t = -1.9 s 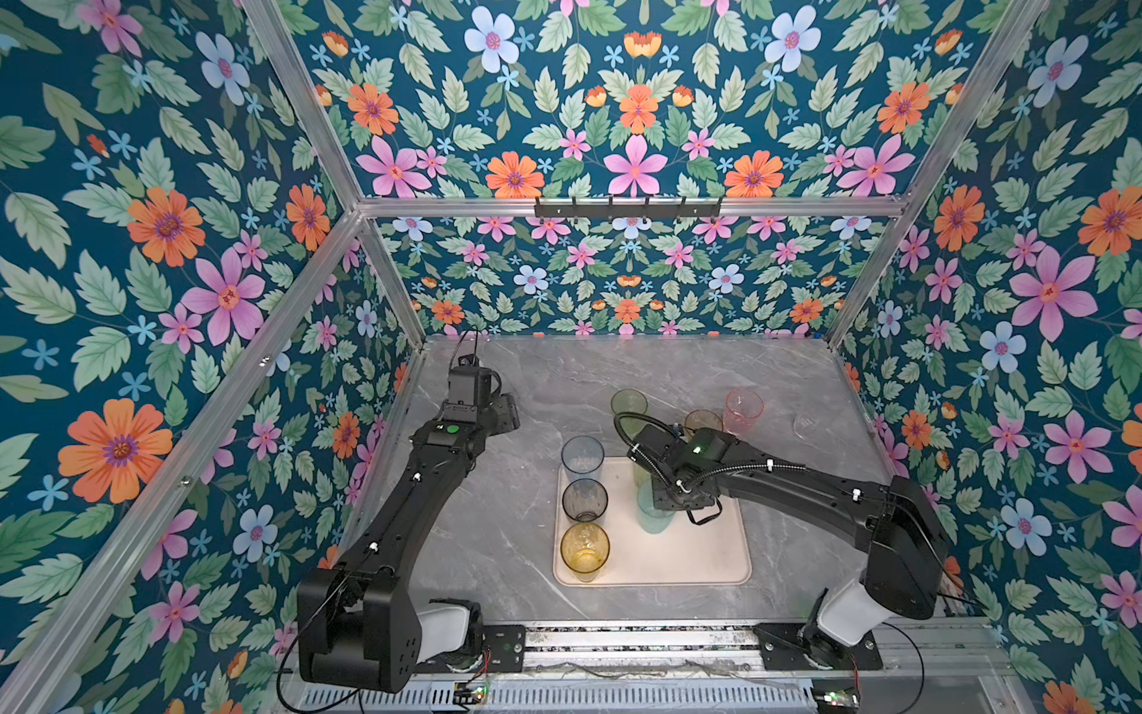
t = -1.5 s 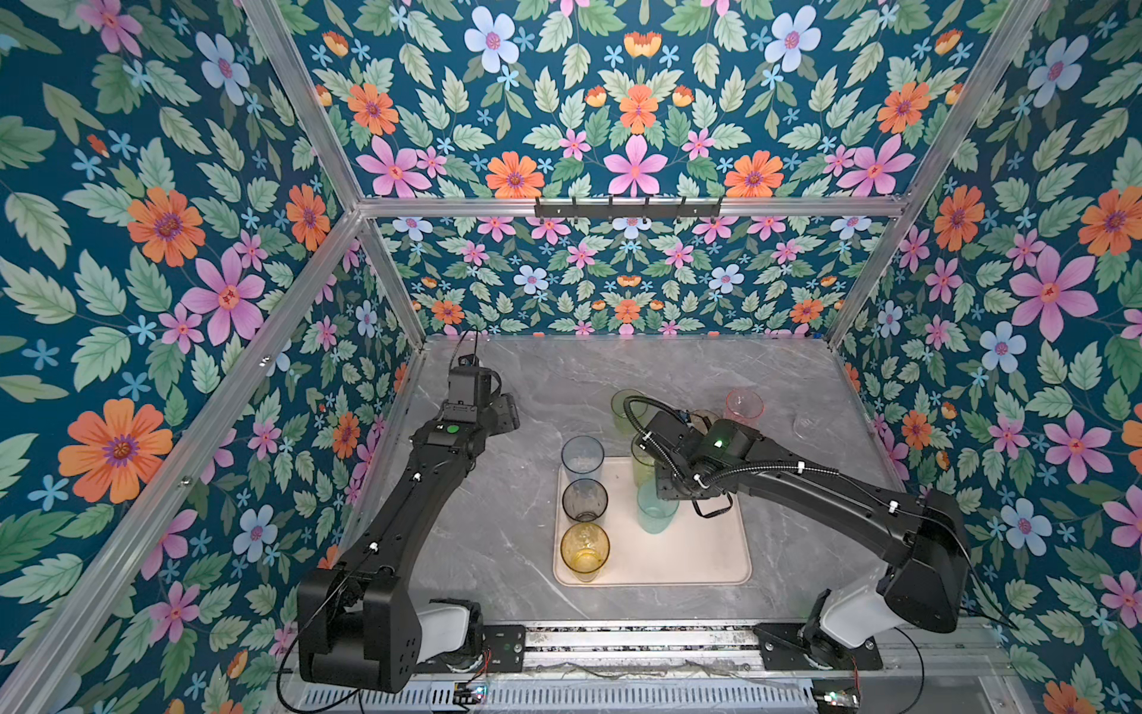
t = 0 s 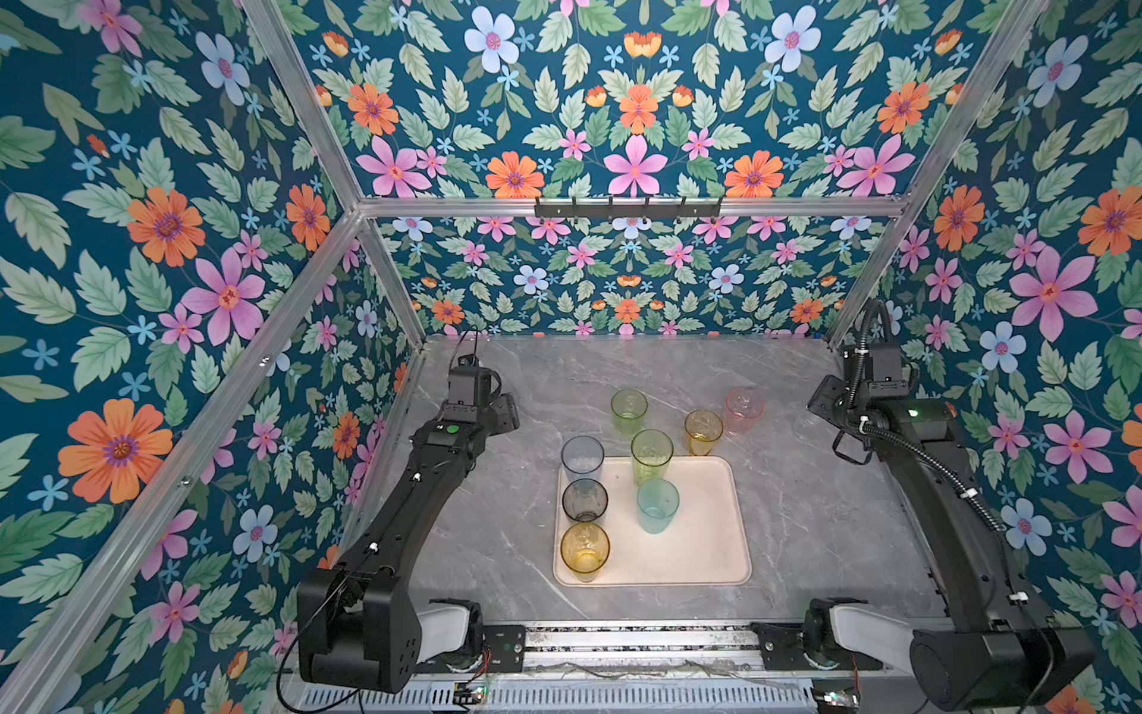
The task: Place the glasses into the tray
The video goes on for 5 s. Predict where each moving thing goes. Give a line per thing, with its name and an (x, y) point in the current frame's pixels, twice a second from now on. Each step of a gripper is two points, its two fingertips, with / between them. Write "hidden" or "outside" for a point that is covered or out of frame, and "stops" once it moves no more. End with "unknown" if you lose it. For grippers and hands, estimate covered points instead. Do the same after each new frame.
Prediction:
right gripper: (814, 405)/(826, 416) (836, 396)/(848, 406) (838, 386)/(850, 397) (835, 388)/(847, 399) (834, 392)/(846, 403) (830, 396)/(842, 407) (828, 400)/(840, 411) (830, 400)/(839, 409) (830, 402)/(833, 405) (833, 405)/(837, 409) (833, 417)/(837, 421)

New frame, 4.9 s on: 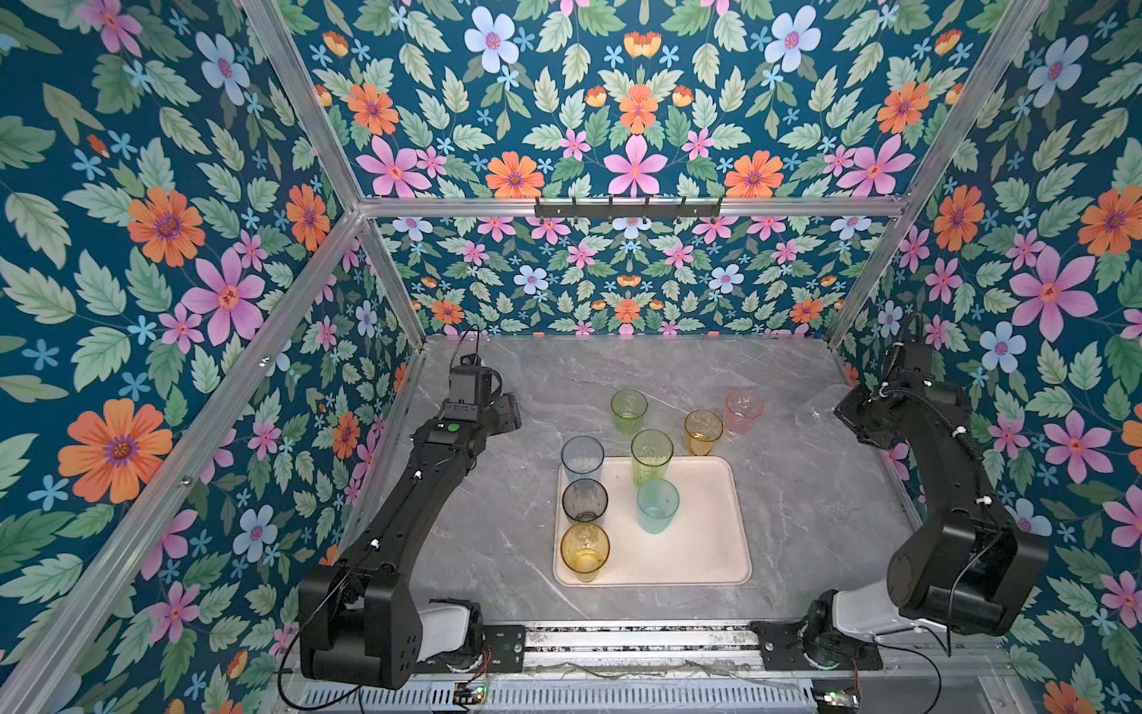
clear glass: (814, 409) (794, 423) (777, 451) (763, 487) (747, 519) (721, 536) (690, 541) (666, 544) stops
right gripper: (837, 414)/(840, 418) (819, 430)/(823, 434) (804, 455)/(807, 458) (790, 486)/(794, 489) (769, 514)/(773, 518) (739, 529)/(743, 532) (706, 535)/(711, 537) (683, 537)/(689, 539) (678, 535)/(683, 537) stops

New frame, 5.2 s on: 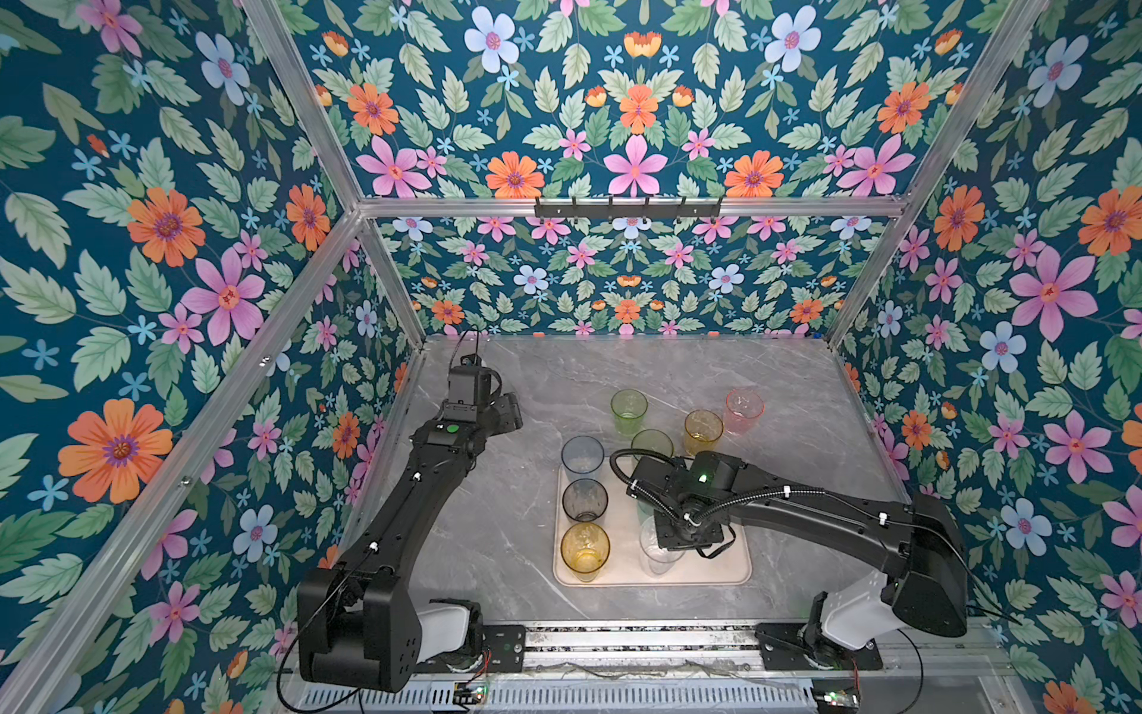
right gripper: (669, 532)/(687, 535) (673, 521)/(691, 523) (692, 468)/(708, 469) (679, 419)/(696, 420) (666, 380)/(683, 380) (654, 377)/(670, 377) (647, 383)/(663, 383) (642, 392)/(658, 392) (639, 399)/(654, 399) (639, 404)/(650, 404) (641, 403)/(646, 403)

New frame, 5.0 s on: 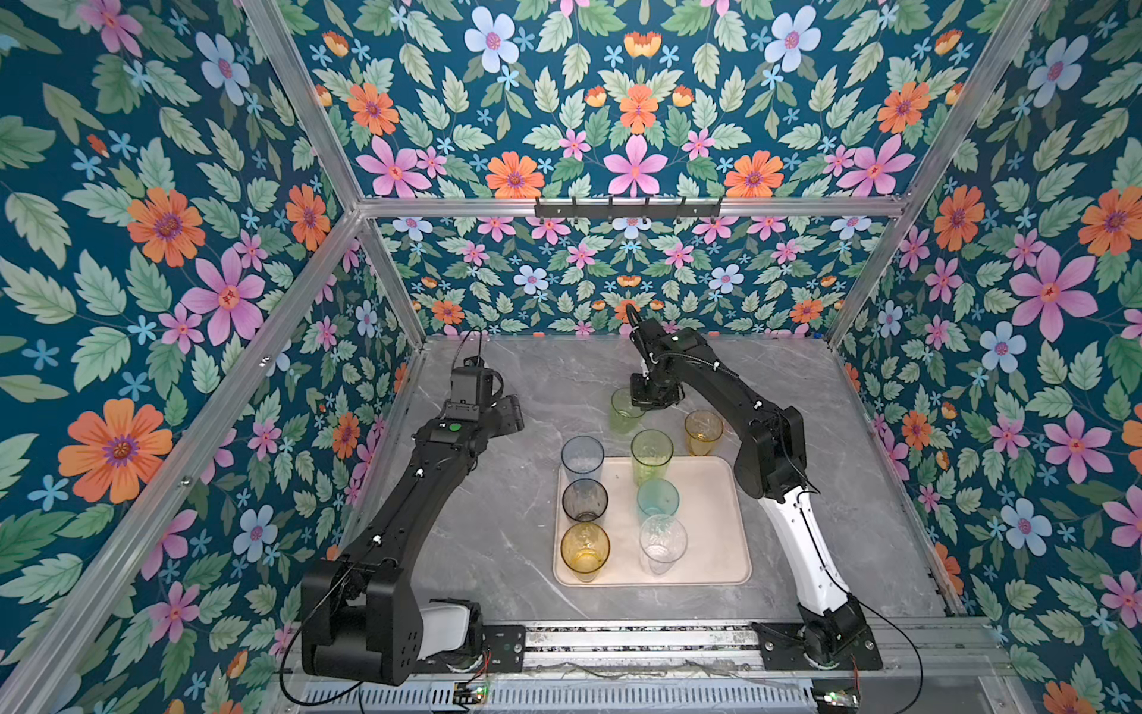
short green glass: (626, 409) (635, 395) (658, 382) (688, 398) (720, 434) (726, 461) (725, 481) (717, 482) (711, 482) stops
right gripper: (641, 403)/(646, 403) (649, 389)/(655, 389) (674, 376)/(679, 376) (706, 393)/(711, 394) (741, 430)/(746, 432) (748, 459)/(753, 461) (743, 481)/(748, 482) (735, 480)/(740, 482) (729, 479)/(734, 481) (724, 474)/(729, 476) (719, 470)/(728, 472)

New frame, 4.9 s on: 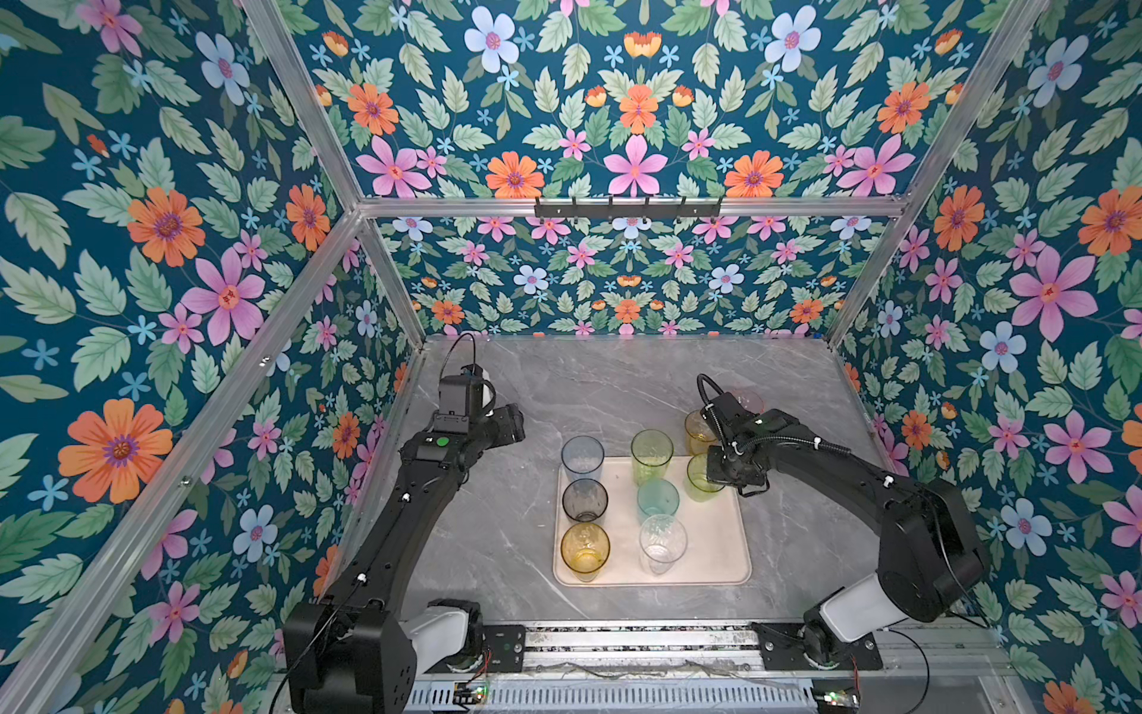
right gripper: (721, 471)/(728, 473) (714, 466)/(730, 468) (718, 449)/(734, 451) (726, 430)/(743, 432) (723, 421)/(739, 423) (714, 425)/(730, 427) (713, 427)/(729, 429) (712, 428)/(726, 430) (715, 428)/(722, 430) stops

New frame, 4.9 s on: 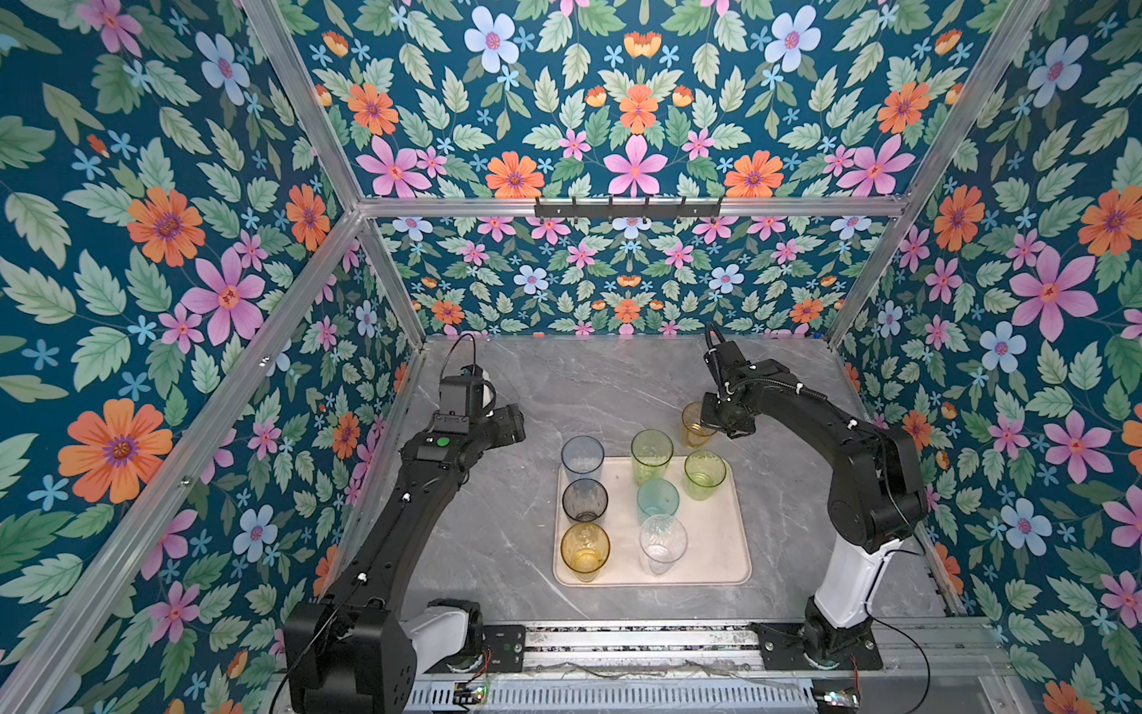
short amber glass: (699, 423) (711, 424) (722, 424) (732, 432) (731, 470) (724, 499) (721, 519) (717, 522) stops
right gripper: (714, 419)/(719, 421) (729, 421)/(734, 423) (744, 423)/(750, 425) (757, 432)/(763, 433) (756, 466)/(762, 468) (749, 495)/(755, 497) (744, 516)/(750, 517) (737, 519)/(742, 521) (731, 519)/(737, 521) stops

